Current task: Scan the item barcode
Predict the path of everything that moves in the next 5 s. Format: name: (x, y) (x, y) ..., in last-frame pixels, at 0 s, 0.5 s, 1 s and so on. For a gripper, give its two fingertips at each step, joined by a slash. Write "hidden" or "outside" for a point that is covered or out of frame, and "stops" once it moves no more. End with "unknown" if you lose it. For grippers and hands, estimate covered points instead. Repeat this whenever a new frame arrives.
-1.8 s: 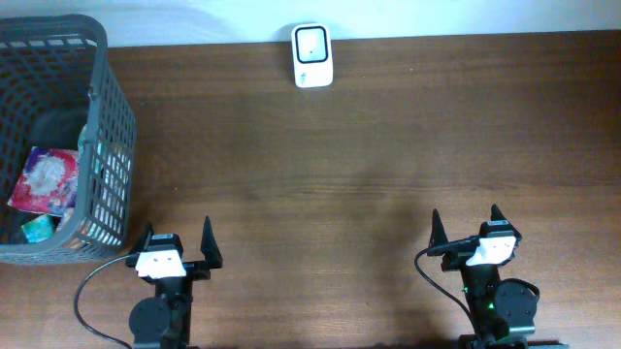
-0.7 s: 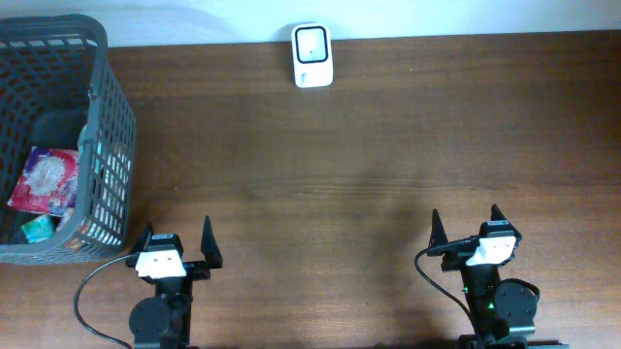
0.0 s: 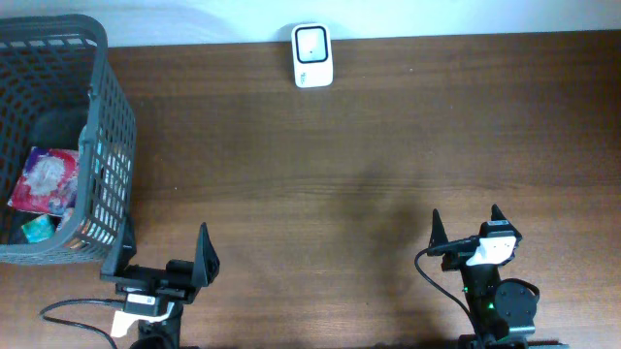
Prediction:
red and purple packet: (45, 181) (45, 181) (45, 181) (45, 181) (45, 181) (47, 182) (49, 182) (49, 182) (49, 182) (154, 63) (299, 126)
robot's left gripper: (127, 214)/(196, 222) (126, 132)/(201, 152) (113, 83)/(189, 98) (28, 15)/(111, 8) outside/(35, 42) outside (26, 168)/(70, 161) (48, 186)/(82, 191) (40, 155)/(40, 155) (103, 25)/(103, 25) (309, 126)/(309, 126)

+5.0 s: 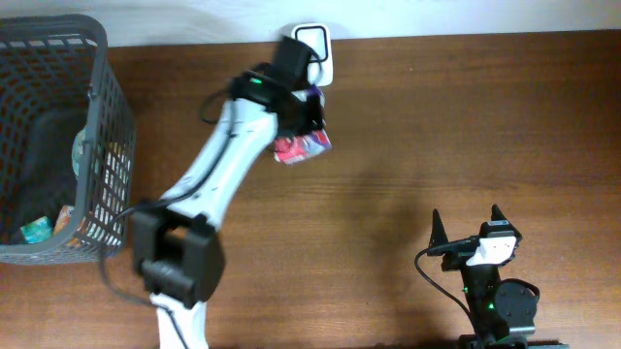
red and purple packet: (299, 126) (311, 140) (324, 154) (337, 169) (337, 169) (337, 169) (348, 168) stops
robot's left gripper: (309, 126)/(309, 126) (300, 115)/(335, 113) (300, 171)/(326, 172) (311, 152)/(339, 154) (277, 150)/(277, 150) (308, 166)/(308, 166) (279, 116)/(307, 115) (118, 42)/(180, 26) (17, 76)/(79, 47) (1, 125)/(48, 94) (43, 147)/(86, 131)

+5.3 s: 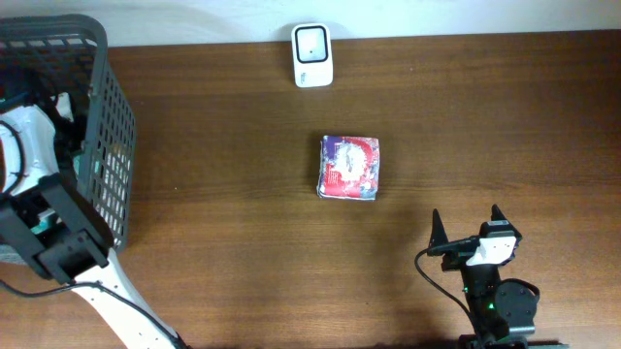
red and purple packet: (348, 168) (348, 168) (348, 168) (348, 168) (351, 168) (364, 168) stops
mint green pouch: (84, 158) (55, 126) (119, 48) (273, 143) (312, 178) (317, 178) (306, 175) stops
robot's left gripper: (69, 157)/(98, 146) (37, 112)/(42, 109) (133, 13)/(138, 10) (267, 129)/(271, 129) (312, 172)/(316, 173) (306, 167)/(309, 168) (286, 132)/(320, 139) (193, 55)/(237, 45) outside/(36, 39) (37, 157)/(84, 133) (58, 199)/(102, 181)

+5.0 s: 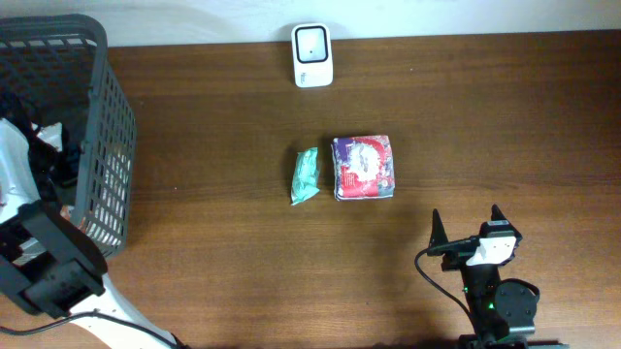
white tube with gold cap: (108, 197) (108, 197) (91, 205) (70, 183) (57, 114) (157, 85) (272, 146) (286, 168) stops
robot's left gripper: (58, 198)/(103, 180) (81, 197)/(114, 186) (84, 201)/(102, 195) (92, 190)/(93, 189) outside (188, 44)/(189, 44) (268, 150)/(269, 150) (260, 147)/(290, 146) outside/(25, 61) (36, 202)/(79, 185) (51, 228)/(91, 212)

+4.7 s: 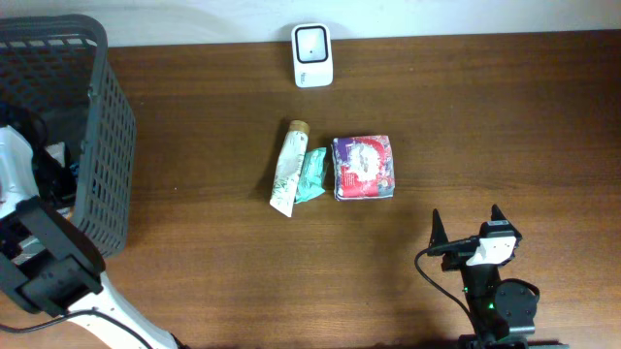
small orange pack: (63, 220) (63, 220) (53, 200) (123, 188) (193, 176) (250, 167) stops
robot's left gripper: (54, 218)/(99, 201) (53, 230)/(86, 216) (47, 187)/(48, 187) (6, 45)/(7, 45) (226, 97)/(226, 97) (245, 162)/(252, 162) (178, 68)/(232, 55) outside/(9, 121) (29, 220)/(68, 205) (28, 240)/(59, 227) (41, 236)/(55, 231)

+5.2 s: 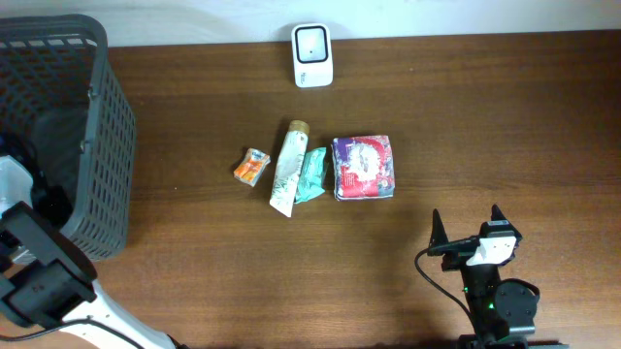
small green pack: hidden hidden hidden hidden (204, 111) (213, 133) (236, 148) stops
robot's left gripper: (40, 238)/(55, 232) (32, 221)/(32, 221) outside (148, 64)/(148, 64) (197, 94)/(197, 94) (218, 126)/(218, 126) (229, 146)/(248, 146) (210, 91)/(246, 88) (89, 67)/(153, 47) (42, 100)/(96, 67) (11, 111)/(65, 72)

